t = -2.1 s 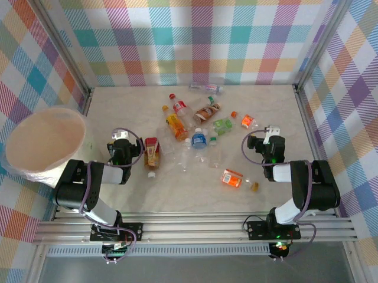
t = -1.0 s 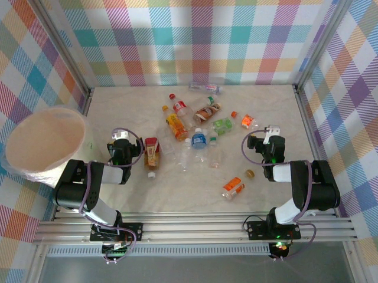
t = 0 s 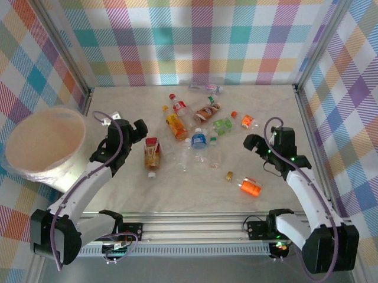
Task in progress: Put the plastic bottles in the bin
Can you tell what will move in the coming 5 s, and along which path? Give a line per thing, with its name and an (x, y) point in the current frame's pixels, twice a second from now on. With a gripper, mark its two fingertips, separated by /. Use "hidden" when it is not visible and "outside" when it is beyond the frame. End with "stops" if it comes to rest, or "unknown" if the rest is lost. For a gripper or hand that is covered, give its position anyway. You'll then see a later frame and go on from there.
orange-label bottle with gold cap: (245, 184) (238, 185) (238, 178) (242, 177) (243, 168) (240, 138) (237, 115) (227, 108) (200, 109) (172, 110) (83, 115)
robot's left gripper: (119, 133)/(139, 123) (123, 142)/(142, 132) (120, 146)/(139, 134) (122, 147)/(140, 136) (138, 143)/(156, 135) (182, 134)/(195, 134) (215, 128)/(220, 135) (227, 119)/(228, 124) (222, 117)/(226, 120) (166, 118)/(179, 118) (76, 120)/(93, 114)
robot's right gripper: (248, 141)/(265, 151) (237, 171)/(256, 180) (230, 172)/(248, 182) (234, 173)/(249, 183) (235, 164)/(246, 168) (232, 133)/(240, 135) (230, 108)/(234, 109) (225, 103)/(227, 105) (221, 102)/(227, 105) (228, 110)/(244, 114) (232, 113)/(250, 118)

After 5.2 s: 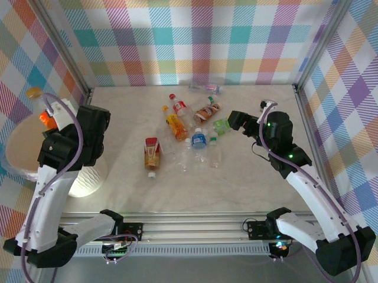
orange-label bottle with gold cap: (48, 117) (34, 142) (31, 151) hidden hidden hidden hidden hidden hidden hidden hidden
clear bottle with green neck band: (214, 150) (214, 150) (214, 150) (214, 150) (214, 150) (214, 150) (214, 150) (214, 150) (217, 148) (218, 139) (214, 134)
robot's left gripper: (51, 130)/(68, 123) (36, 160)/(52, 152) (36, 163)/(51, 155) (31, 161)/(51, 150) (37, 152)/(58, 135) (88, 122)/(104, 106) (141, 111)/(160, 104) (153, 108)/(172, 102) (162, 107)/(180, 100) (181, 122)/(201, 118) (199, 130)/(216, 128)
robot's right gripper: (232, 113)/(250, 118) (231, 114)/(249, 119) (230, 115)/(249, 120) (230, 117)/(249, 122) (227, 133)/(247, 138) (214, 151)/(231, 153) (207, 162)/(223, 162) (211, 163)/(224, 161) (215, 162)/(226, 160) (215, 151)/(227, 148) (209, 150)/(219, 145)

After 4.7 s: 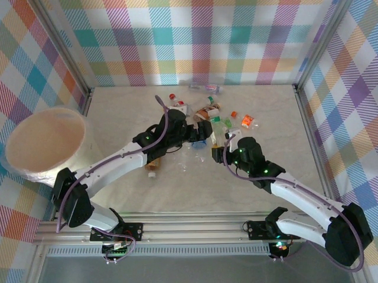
clear bottle with green neck band: (218, 134) (211, 134) (209, 134) (200, 133) (177, 127) (143, 119) (94, 112) (50, 127) hidden hidden hidden
white bin with plastic liner: (55, 152) (55, 152) (55, 152) (55, 152) (55, 152) (55, 152) (55, 152) (55, 152) (58, 152) (62, 153) (64, 153)
robot's left gripper: (190, 130)/(209, 127) (203, 131)/(218, 129) (209, 134)/(218, 133) (199, 133)/(209, 133) (176, 127)/(188, 127) (141, 114)/(155, 113) (84, 104)/(102, 99) (31, 132)/(48, 123) (46, 141)/(61, 134) (68, 143)/(80, 134) (81, 144)/(93, 134)
robot's right gripper: (213, 148)/(224, 144) (206, 151)/(215, 145) (205, 151)/(214, 145) (201, 153)/(215, 143) (202, 152)/(218, 141) (204, 144)/(221, 134) (205, 142)/(223, 133) (205, 142)/(224, 133) (206, 143)/(224, 134) (206, 145)/(225, 136) (207, 146)/(226, 138)

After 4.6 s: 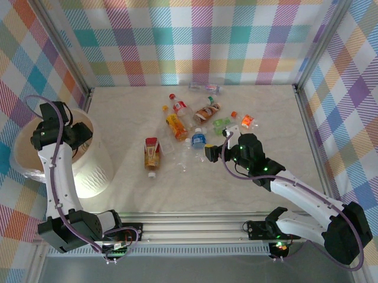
clear unlabelled bottle: (165, 140) (165, 140) (165, 140) (165, 140) (165, 140) (165, 140) (165, 140) (165, 139) (167, 139) (165, 133) (158, 125)
robot's left gripper: (73, 143)/(85, 134) (81, 145)/(94, 133) (68, 148)/(86, 133) (55, 145)/(77, 127) (106, 115)/(128, 107) (155, 130)/(179, 126) (155, 142)/(175, 136) (161, 145)/(177, 140) (165, 143)/(175, 140) (163, 138)/(173, 135) (159, 131)/(169, 128)
robot's right gripper: (207, 145)/(225, 136) (207, 146)/(226, 137) (208, 145)/(227, 137) (209, 144)/(228, 136) (210, 143)/(229, 136) (213, 143)/(233, 139) (215, 145)/(234, 141) (215, 147)/(234, 143) (213, 149)/(233, 144) (210, 150)/(228, 143) (205, 153)/(221, 143)

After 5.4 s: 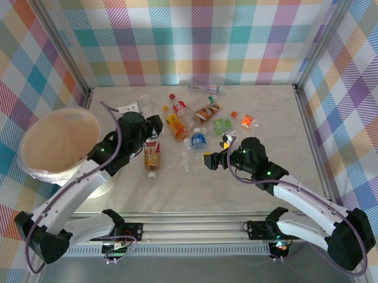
clear unlabelled bottle: (149, 116) (105, 100) (51, 104) (45, 121) (47, 136) hidden hidden hidden hidden hidden hidden
robot's left gripper: (146, 122)/(157, 119) (109, 101)/(122, 97) (44, 112)/(59, 103) (45, 129)/(56, 119) (60, 139)/(70, 128) (64, 146)/(76, 134) (61, 147)/(78, 129) (76, 128)/(93, 111) (125, 110)/(144, 102) (139, 114)/(158, 108) (136, 115)/(155, 109)
robot's right gripper: (203, 154)/(219, 144) (203, 154)/(219, 144) (202, 152)/(217, 143) (203, 151)/(219, 141) (203, 151)/(220, 141) (204, 151)/(220, 141) (204, 150)/(221, 141) (208, 151)/(227, 149) (205, 153)/(223, 154) (196, 151)/(211, 152) (196, 151)/(210, 151)

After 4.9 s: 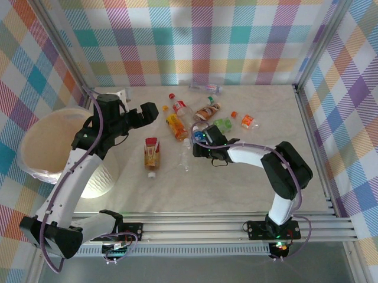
blue-label water bottle: (200, 143) (201, 144) (207, 140) (210, 135) (210, 131) (209, 128) (208, 127) (198, 124) (172, 117) (126, 121) (74, 127)
robot's left gripper: (136, 115)/(155, 109) (145, 117)/(164, 111) (168, 120)/(187, 116) (192, 120)/(209, 117) (201, 123)/(216, 119) (208, 127)/(217, 124) (207, 125)/(216, 122) (197, 120)/(207, 117) (170, 114)/(182, 112) (113, 101)/(129, 95) (60, 111)/(76, 101)
robot's right gripper: (196, 150)/(210, 151) (199, 153)/(210, 152) (204, 152)/(215, 150) (206, 146)/(217, 143) (204, 145)/(214, 143) (203, 142)/(213, 139) (199, 149)/(215, 140) (202, 154)/(218, 142) (205, 152)/(222, 139) (206, 148)/(224, 137) (205, 149)/(223, 138)

